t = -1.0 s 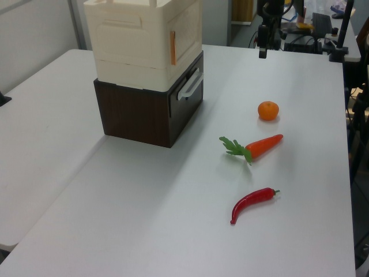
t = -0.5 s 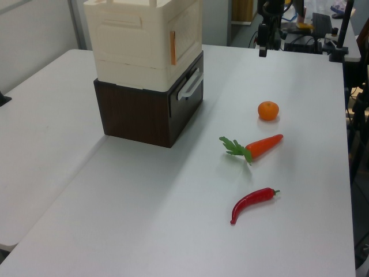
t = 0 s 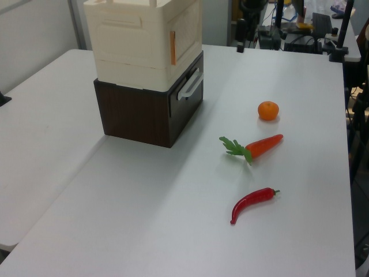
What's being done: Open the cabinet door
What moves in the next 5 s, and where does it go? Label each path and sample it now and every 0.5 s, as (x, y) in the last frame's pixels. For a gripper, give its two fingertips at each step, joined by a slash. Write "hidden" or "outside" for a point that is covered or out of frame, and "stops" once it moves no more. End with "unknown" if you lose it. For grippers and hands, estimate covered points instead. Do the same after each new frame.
cream cabinet door with orange handle: (184, 35) (184, 35) (184, 35) (184, 35) (184, 35) (186, 35) (191, 36) (195, 36) (197, 36) (204, 36) (217, 35)
gripper: (249, 42)/(240, 52) (211, 38)/(199, 47) (190, 43)/(177, 55) (182, 45)/(170, 55) (178, 47)/(172, 52) (177, 50)/(175, 52) (193, 51)/(189, 55) (212, 29)/(198, 40) (203, 1)/(188, 8) (188, 19)/(173, 27) (212, 24)/(199, 36)

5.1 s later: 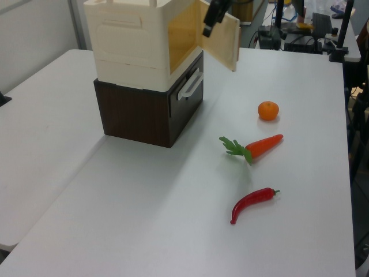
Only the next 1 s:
cream cabinet door with orange handle: (219, 35) (230, 31) (235, 27)
gripper: (219, 22)/(208, 35) (245, 28)/(237, 42) (250, 41)/(241, 53)

